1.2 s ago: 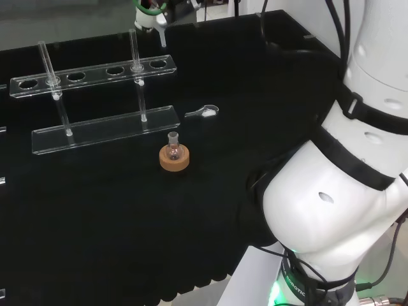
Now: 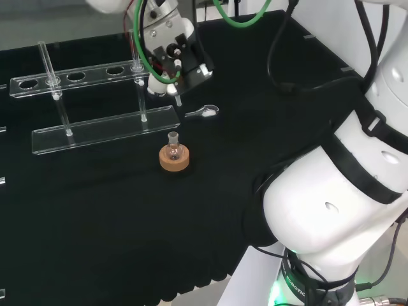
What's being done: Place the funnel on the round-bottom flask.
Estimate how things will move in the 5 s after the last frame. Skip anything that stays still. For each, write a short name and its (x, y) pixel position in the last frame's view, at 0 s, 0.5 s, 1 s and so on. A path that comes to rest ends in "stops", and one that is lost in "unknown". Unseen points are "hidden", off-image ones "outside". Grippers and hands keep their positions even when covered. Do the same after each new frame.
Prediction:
small translucent funnel: (174, 89) (166, 102) (170, 113) (172, 118) (172, 119) (173, 121) (173, 123) (173, 125) (170, 130) stops
robot's hand: (166, 75) (158, 89) (165, 102) (165, 105) (166, 109) (166, 107) (165, 112) (168, 117) (165, 122) stops

